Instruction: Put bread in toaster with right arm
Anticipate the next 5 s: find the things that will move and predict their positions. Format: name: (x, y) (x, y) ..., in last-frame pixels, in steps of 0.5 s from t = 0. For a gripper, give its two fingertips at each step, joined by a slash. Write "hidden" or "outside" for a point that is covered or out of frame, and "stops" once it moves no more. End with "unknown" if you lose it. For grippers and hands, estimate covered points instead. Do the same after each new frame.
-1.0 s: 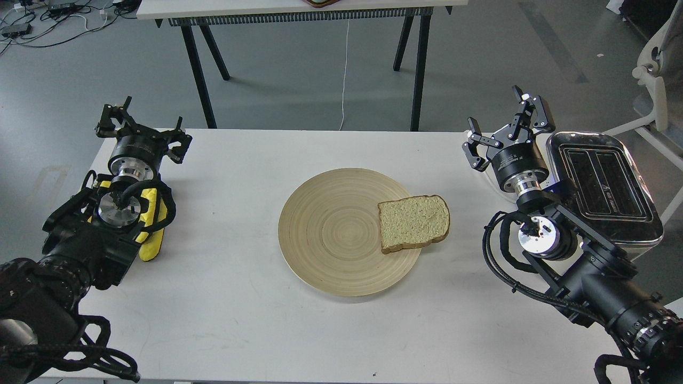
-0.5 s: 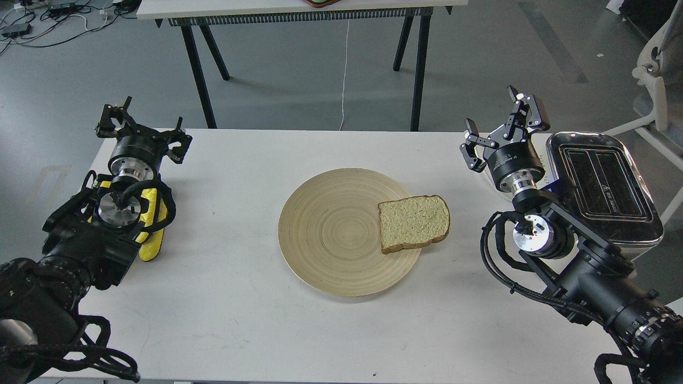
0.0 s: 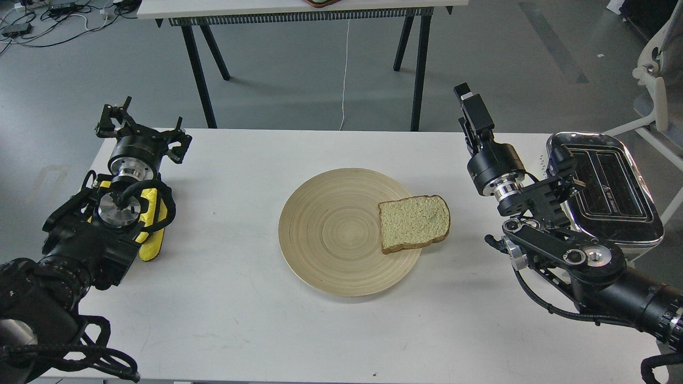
slice of bread: (413, 223) (413, 223) (413, 223) (413, 223) (409, 222) (407, 220) (481, 146) (639, 107) (654, 147) (631, 163) (606, 172)
robot's right gripper: (461, 85)/(464, 114) (456, 140)/(469, 162) (453, 179)/(467, 200) (435, 194)/(448, 210) (430, 210)/(435, 216) (431, 207)/(433, 209) (508, 119)/(508, 120) outside outside (664, 146)/(666, 147) (628, 149)/(640, 159)

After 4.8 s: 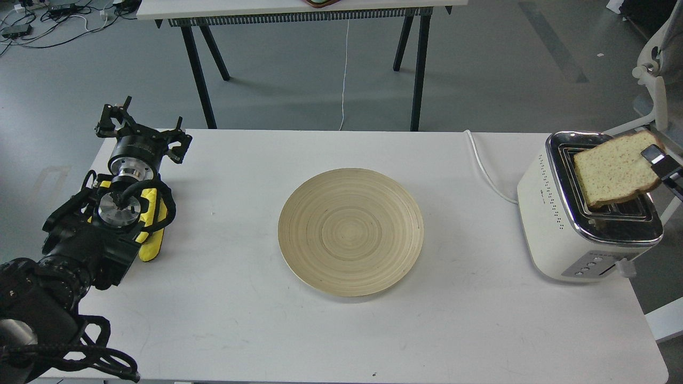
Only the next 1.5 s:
slice of bread: (618, 170) (584, 177) (584, 177) hidden
robot's right gripper: (644, 151)/(647, 154) (616, 142)/(639, 162) (616, 24)/(611, 62) (515, 87)/(490, 123)

